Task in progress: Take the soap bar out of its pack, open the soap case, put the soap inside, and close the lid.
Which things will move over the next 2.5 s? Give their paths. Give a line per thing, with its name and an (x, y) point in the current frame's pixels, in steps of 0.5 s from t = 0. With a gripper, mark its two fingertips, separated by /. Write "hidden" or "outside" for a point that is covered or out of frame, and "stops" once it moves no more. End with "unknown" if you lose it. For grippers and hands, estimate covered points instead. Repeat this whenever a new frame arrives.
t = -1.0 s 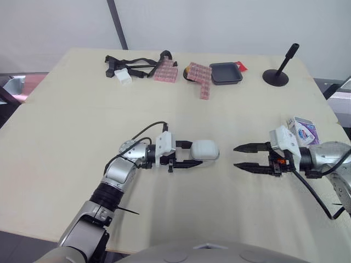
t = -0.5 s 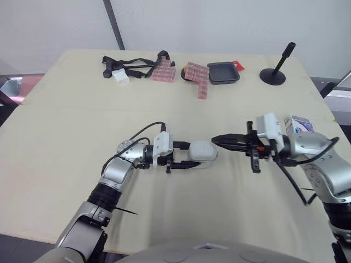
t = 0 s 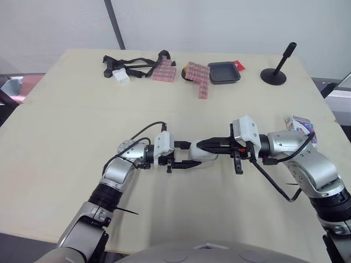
white soap case: (202, 152) (200, 155) (198, 159) (195, 161) (194, 162) (192, 162)
left gripper: (201, 147)/(202, 163) (198, 151)/(200, 164) (195, 155)/(198, 164) (193, 159)/(196, 166) (192, 160)/(195, 169) (191, 162)/(194, 173)
right gripper: (196, 144)/(197, 146) (210, 144)/(209, 155) (225, 144)/(221, 165) (236, 145)/(231, 173) (235, 149)/(231, 177) (235, 152)/(231, 181)

